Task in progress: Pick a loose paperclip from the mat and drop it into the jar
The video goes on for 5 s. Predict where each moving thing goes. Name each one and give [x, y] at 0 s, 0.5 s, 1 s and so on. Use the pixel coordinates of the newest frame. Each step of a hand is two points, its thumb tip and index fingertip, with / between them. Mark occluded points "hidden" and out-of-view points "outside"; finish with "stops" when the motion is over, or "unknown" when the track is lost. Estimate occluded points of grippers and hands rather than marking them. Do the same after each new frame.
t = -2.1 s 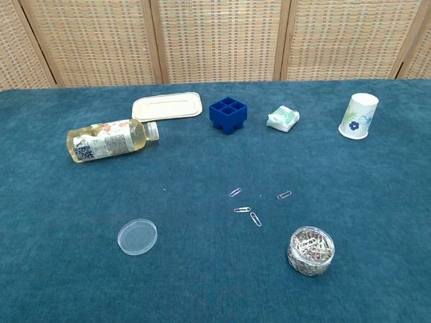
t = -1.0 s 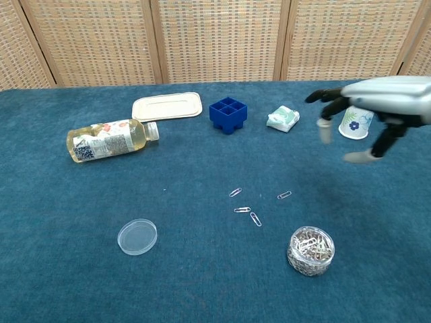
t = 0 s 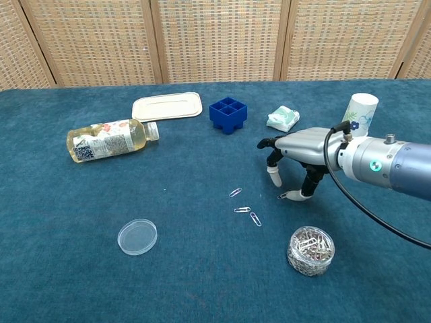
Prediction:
silver paperclip: [284, 195] [284, 195] [285, 196] [285, 192] [296, 197] [319, 236] [303, 243] [308, 241] stops
five-fingered robot hand: [287, 195]/[279, 186] [288, 199]/[282, 192] [287, 199]/[285, 195] [286, 194]/[284, 191] [297, 199]/[294, 197] [321, 239]/[317, 236] [305, 245]/[301, 242] [309, 244]/[306, 240] [312, 232]/[303, 226] [277, 209]/[268, 202] [238, 192]/[229, 183]

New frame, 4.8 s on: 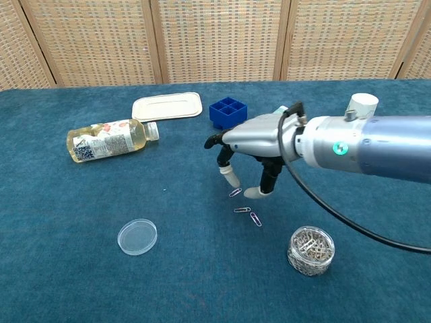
silver paperclip: [235, 192] [235, 192] [235, 192] [235, 192] [235, 192] [237, 194] [238, 194] [238, 194] [243, 193] [245, 186] [269, 180]
five-fingered robot hand: [245, 193]/[238, 186] [228, 189]/[215, 178] [238, 190]/[226, 181] [244, 196]/[234, 187] [242, 198]/[232, 189] [241, 198]/[234, 192] [240, 199]/[235, 192] [240, 198]/[236, 192] [240, 197]/[243, 192] [241, 190]/[246, 184] [263, 185]/[271, 179]

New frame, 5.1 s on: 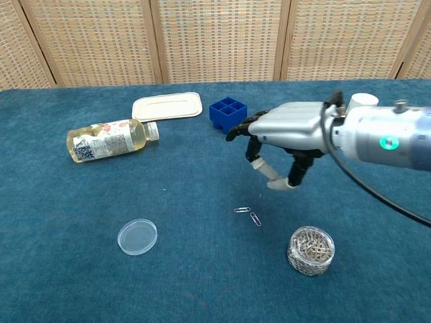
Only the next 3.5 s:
silver paperclip: [275, 180] [323, 212] [315, 236] [319, 246] [322, 248] [319, 248] stops
five-fingered robot hand: [268, 184]/[277, 178] [314, 217]/[324, 211] [309, 241]/[317, 234] [314, 250]/[321, 243] [319, 254]/[326, 246] [319, 251]/[310, 241] [353, 211]/[317, 173] [402, 172]/[333, 95]

